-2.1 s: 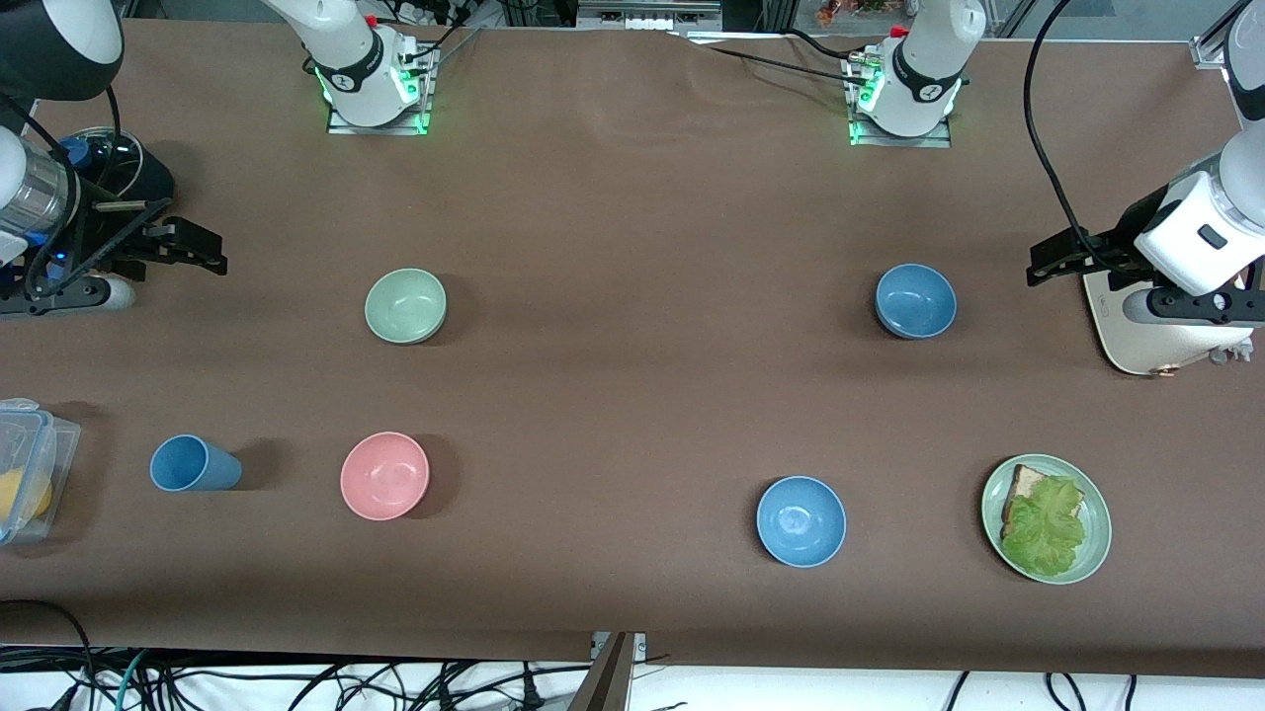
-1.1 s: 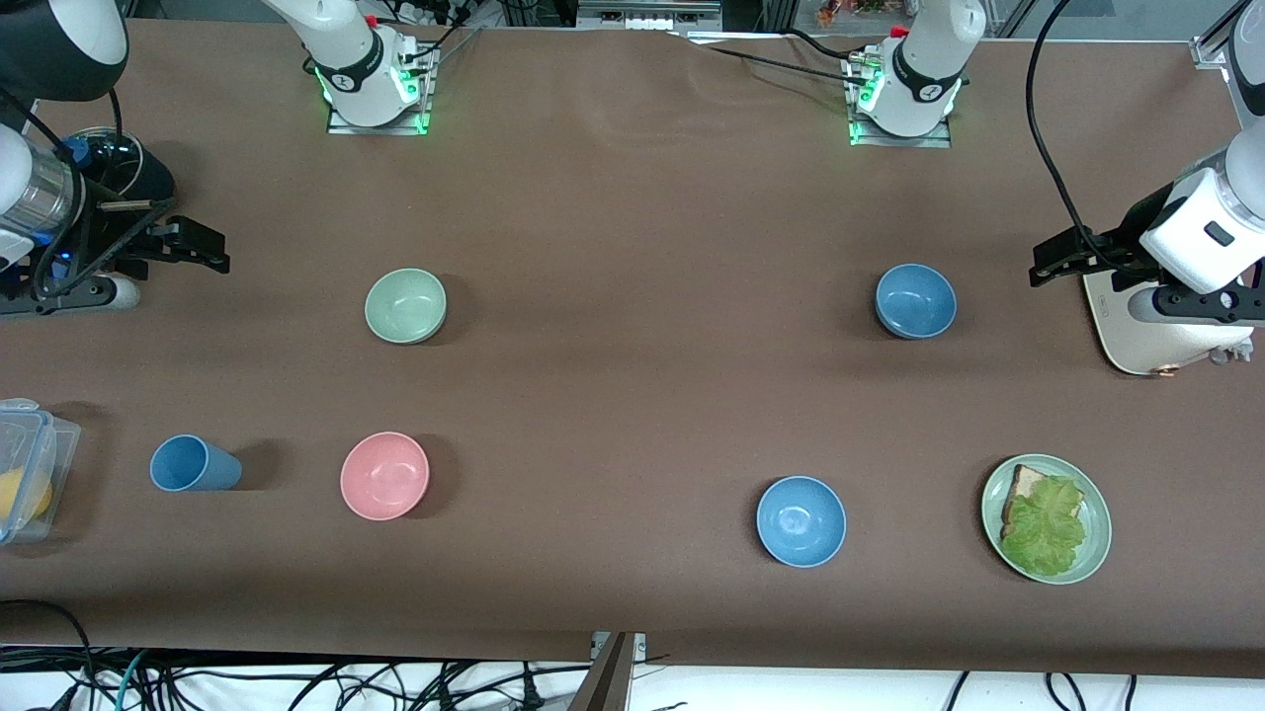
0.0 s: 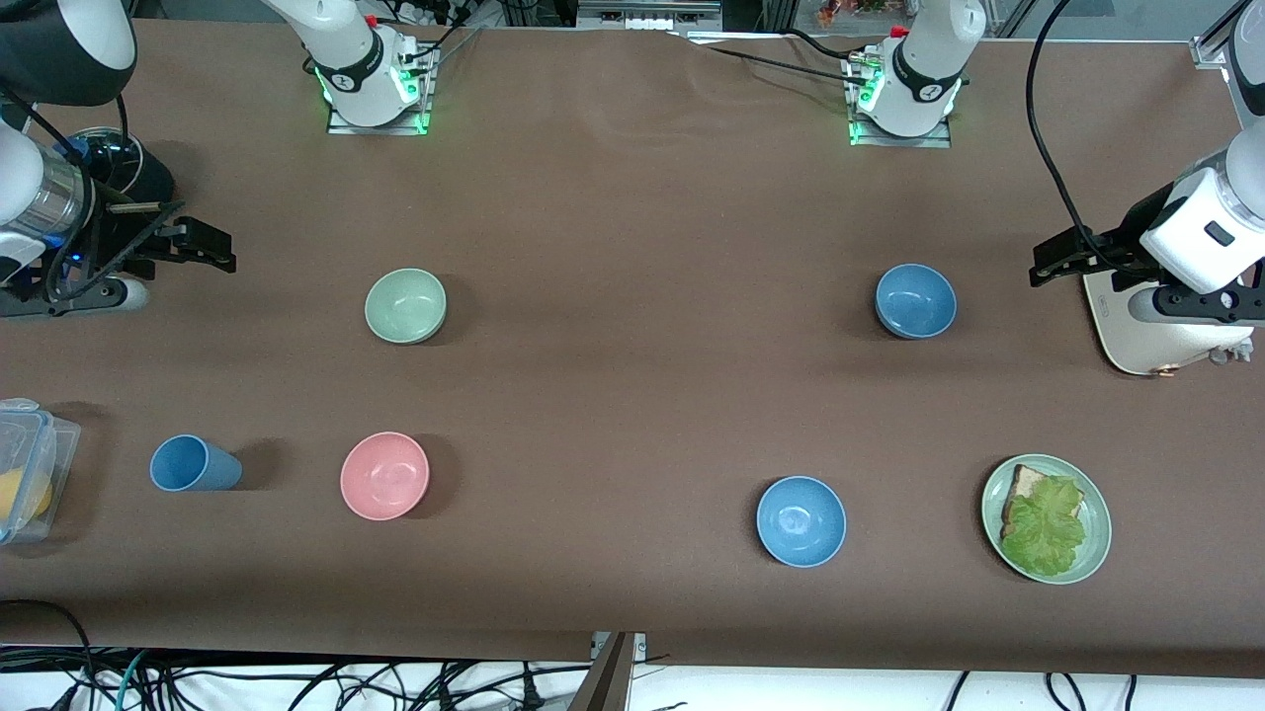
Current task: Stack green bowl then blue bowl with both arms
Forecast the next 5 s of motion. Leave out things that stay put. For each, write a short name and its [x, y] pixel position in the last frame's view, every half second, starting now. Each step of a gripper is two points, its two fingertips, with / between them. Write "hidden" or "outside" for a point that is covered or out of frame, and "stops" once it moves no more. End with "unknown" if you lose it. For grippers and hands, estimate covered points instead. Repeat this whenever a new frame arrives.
green bowl: [405, 306] [405, 306] [405, 306] [405, 306] [405, 306] [406, 310] [408, 314] [425, 319] [547, 328] [638, 338] [637, 339]
robot's right gripper: [158, 272]/[231, 265] [172, 279]/[243, 272] [192, 275]/[259, 269] [236, 291]/[297, 286] [314, 306]/[368, 302] [351, 312]/[399, 309] [372, 316]/[386, 316] [375, 324]/[378, 324] [506, 323]/[509, 323] [601, 327]/[604, 328] [569, 335]/[602, 344]

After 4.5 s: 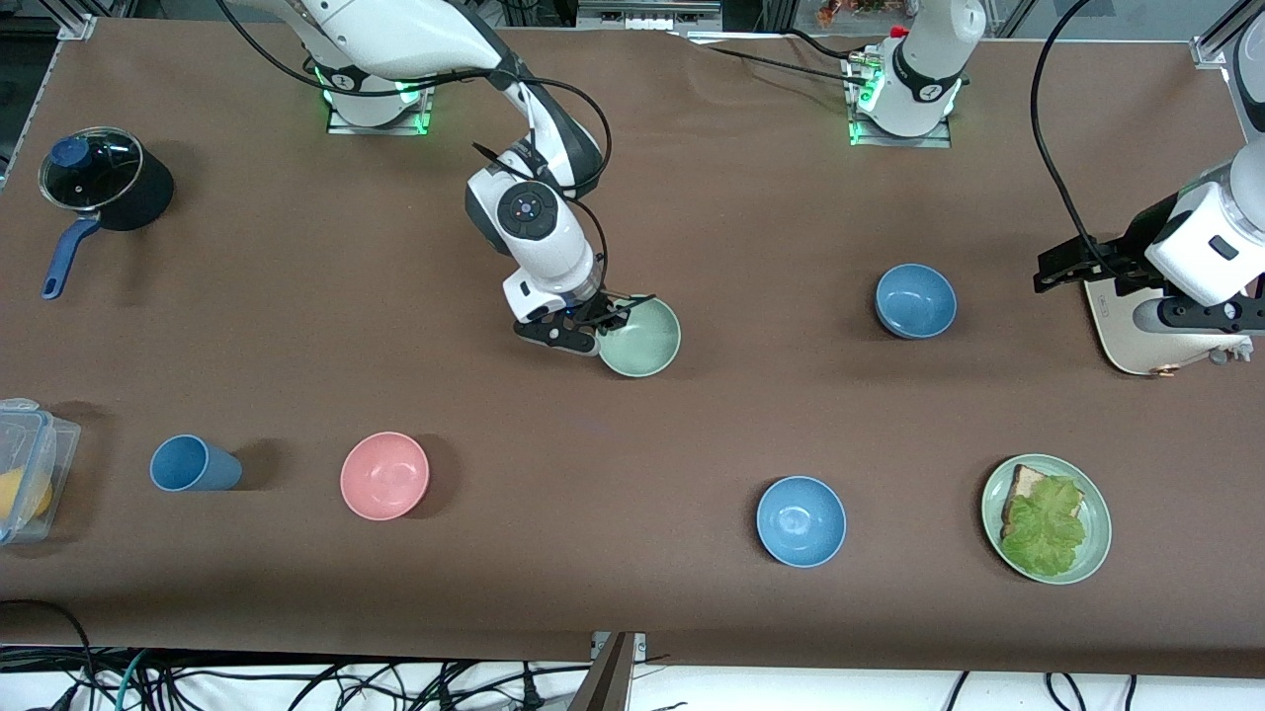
robot's left gripper: [1039, 284]/[1113, 286] [1039, 284]/[1114, 286] [1040, 284]/[1114, 286] [1041, 284]/[1115, 286] [1040, 284]/[1115, 286] [1036, 286]/[1110, 288] [1029, 300]/[1093, 314] [1002, 314]/[1058, 325] [971, 313]/[1021, 321] [941, 307]/[985, 313] [926, 295]/[965, 300]
robot's right gripper: [601, 327]/[604, 328] [568, 335]/[601, 345] [404, 354]/[462, 364] [278, 309]/[341, 315] [240, 281]/[308, 284] [220, 265]/[288, 267] [191, 251]/[260, 253] [185, 250]/[256, 252] [173, 245]/[245, 247] [167, 262]/[241, 264] [170, 266]/[243, 267]

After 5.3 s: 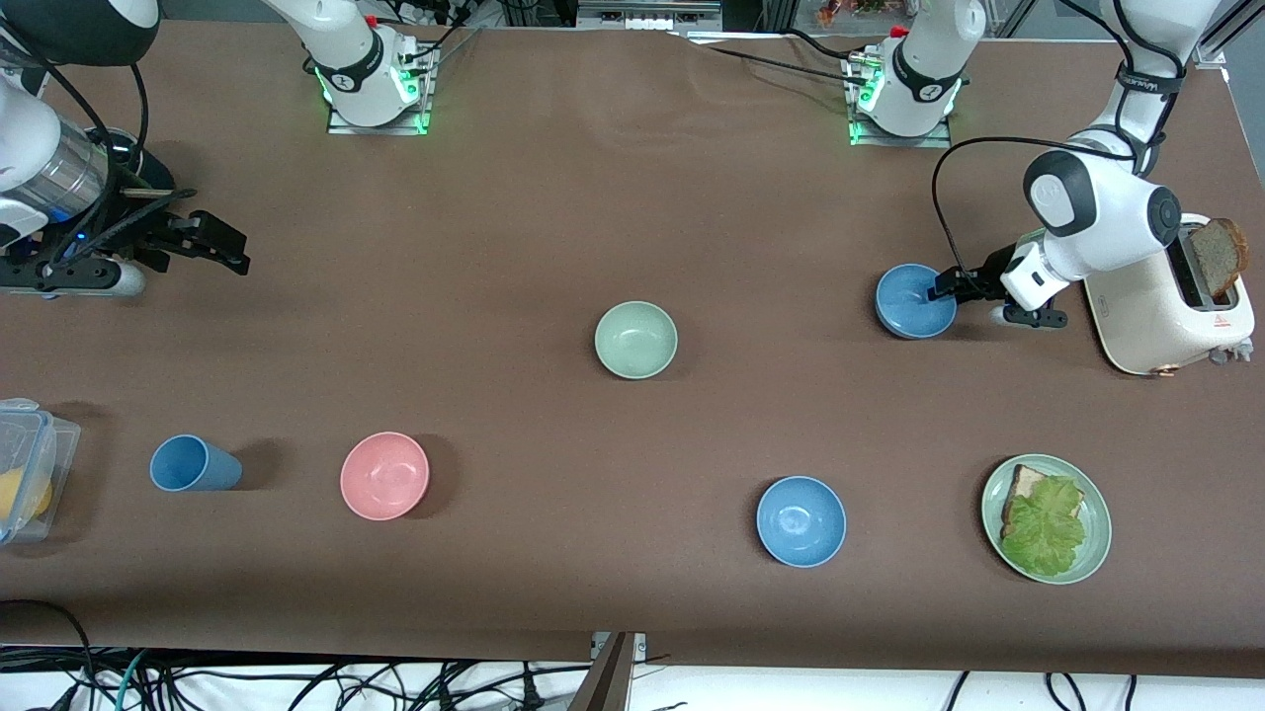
blue bowl: [915, 300] [917, 297] [849, 315] [777, 335] [711, 337] [645, 338] [635, 339] stops
robot's left gripper: [930, 296]/[956, 299] [945, 299]/[947, 299] [928, 328]/[930, 329] [810, 339]/[813, 339] [705, 328]/[707, 328] [667, 330]/[670, 330] [672, 333]/[674, 333] [668, 330]/[671, 329] [656, 333]/[681, 330] [669, 337]/[725, 326] [812, 326]/[878, 316]

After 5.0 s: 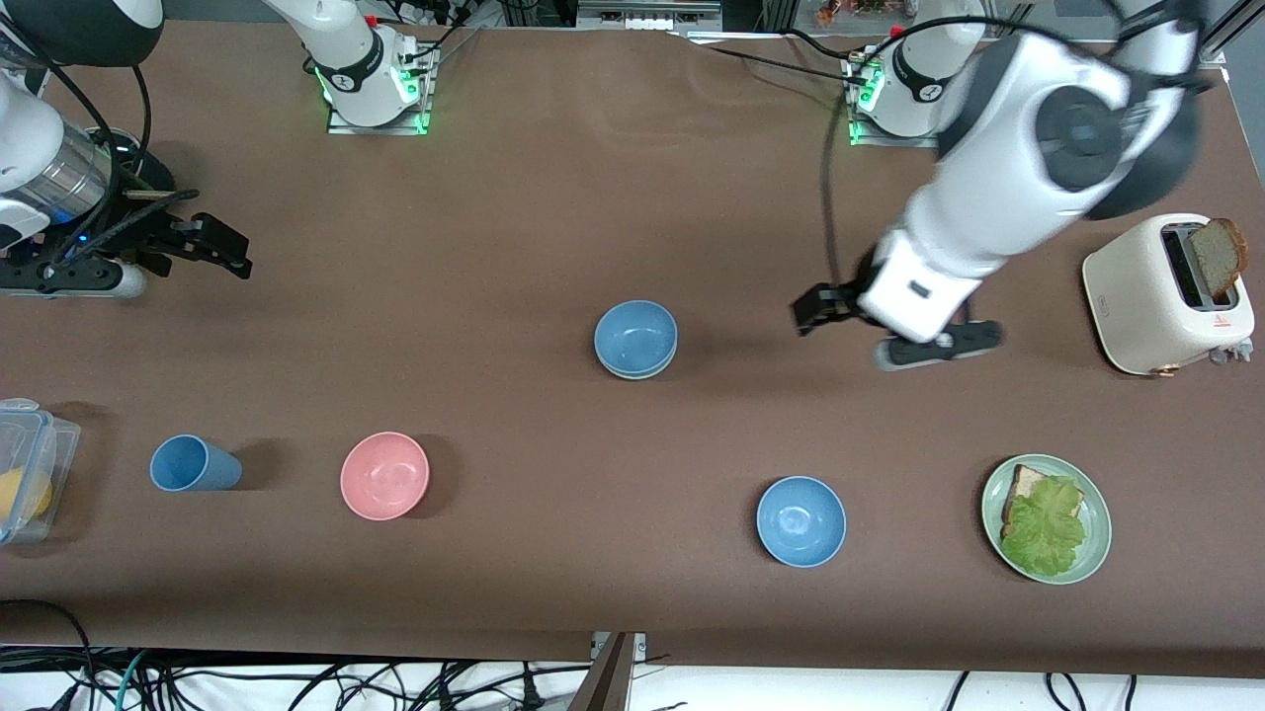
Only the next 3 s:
robot's left gripper: [797, 328]/[862, 316] [974, 309]/[1043, 300] [1046, 303]/[1118, 304] [1055, 302]/[1127, 306] [1047, 305]/[1120, 309] stops
robot's right gripper: [172, 270]/[245, 272] [172, 271]/[245, 272] [172, 271]/[245, 272] [177, 272]/[249, 272] [177, 277]/[249, 277] [181, 279]/[252, 279] [200, 287]/[271, 286]

